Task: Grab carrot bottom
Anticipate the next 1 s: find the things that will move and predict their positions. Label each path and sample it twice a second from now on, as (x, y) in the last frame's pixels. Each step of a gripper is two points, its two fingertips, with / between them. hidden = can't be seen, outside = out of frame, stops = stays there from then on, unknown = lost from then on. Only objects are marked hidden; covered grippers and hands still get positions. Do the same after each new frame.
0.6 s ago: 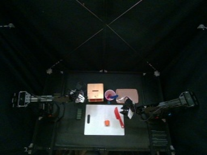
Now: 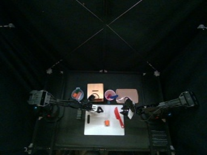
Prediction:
left gripper: (103, 111)/(103, 112) (106, 117)/(105, 119) (109, 120)/(107, 124)

